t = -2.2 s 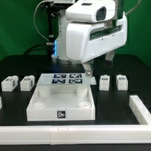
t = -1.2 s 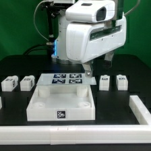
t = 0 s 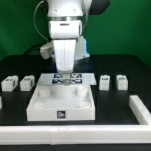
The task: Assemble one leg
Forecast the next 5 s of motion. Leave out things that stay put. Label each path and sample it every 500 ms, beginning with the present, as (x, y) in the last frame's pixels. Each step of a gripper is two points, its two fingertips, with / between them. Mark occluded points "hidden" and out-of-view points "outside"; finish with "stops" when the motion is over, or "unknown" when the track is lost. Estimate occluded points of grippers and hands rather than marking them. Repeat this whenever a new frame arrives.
white square tabletop: (62, 102) (62, 102) (62, 102) (62, 101) (62, 100) (77, 104) (98, 108) (103, 110) stops
gripper: (66, 83)/(67, 77) (64, 87)/(64, 79) (63, 91)/(64, 83) (63, 88)/(64, 86) (63, 88)/(63, 87) (77, 90)/(77, 89) (96, 94)/(95, 94) (99, 95)/(99, 94) (99, 100)/(97, 91) (100, 96)/(99, 88) (93, 80)/(97, 75)

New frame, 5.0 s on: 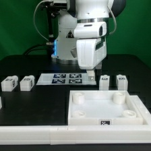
white table leg with tags: (122, 82) (122, 82) (122, 82) (122, 82) (122, 82) (122, 82) (122, 82) (122, 82) (123, 82) (123, 80) (122, 63)
gripper: (93, 80)/(97, 75) (89, 80)/(102, 76) (102, 77)/(123, 75) (115, 77)/(136, 75) (114, 76)/(134, 74) (116, 74)/(136, 72) (116, 81)/(136, 79) (114, 84)/(133, 83) (117, 84)/(128, 83) (118, 82)/(127, 81) (117, 60)/(127, 59)

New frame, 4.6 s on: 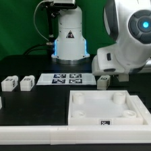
white table leg with tags: (123, 74) (122, 60) (124, 64) (126, 69) (128, 70) (128, 72) (131, 76) (133, 79) (132, 83) (132, 91) (131, 95)
gripper: (118, 77)/(127, 76) (117, 61)/(126, 61) (118, 65)/(128, 64) (119, 67)/(129, 65) (124, 68)/(135, 66) (121, 69)/(133, 67) (125, 73)/(137, 72) (126, 77)/(138, 75) (125, 80)/(138, 79) (124, 90)/(137, 88) (124, 92)/(137, 91)

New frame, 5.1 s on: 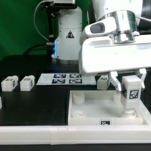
white table leg with tags: (131, 95) (130, 94) (128, 96) (127, 98) (127, 99) stops
gripper: (124, 92)/(137, 91) (123, 91)/(136, 90) (125, 96)/(137, 94) (121, 98)/(134, 97) (117, 96)/(140, 93) (115, 92)/(143, 88) (119, 93)/(146, 88) (118, 92)/(145, 85) (111, 99)/(137, 93) (121, 97)/(133, 94) (121, 97)/(135, 96)

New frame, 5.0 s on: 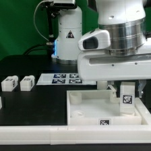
white table leg with tags: (127, 99) (131, 100) (130, 100) (131, 100) (132, 100) (130, 100) stops
gripper: (121, 97)/(135, 96) (126, 95)/(136, 98) (127, 94)/(145, 99) (120, 95)/(150, 94) (116, 99)/(143, 93) (122, 98)/(138, 94) (123, 97)/(137, 96) (125, 96)/(136, 99) (126, 95)/(135, 100) (118, 95)/(145, 99) (115, 97)/(144, 95)

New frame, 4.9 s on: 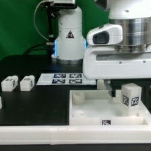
gripper: (116, 97)/(146, 95) (118, 98)/(137, 95) (121, 97)/(134, 96) (125, 95)/(137, 98) (128, 95)/(135, 99) (122, 93)/(143, 102) (117, 96)/(148, 98) (115, 98)/(145, 96) (124, 98)/(137, 97) (124, 96)/(138, 98) (126, 95)/(135, 100)

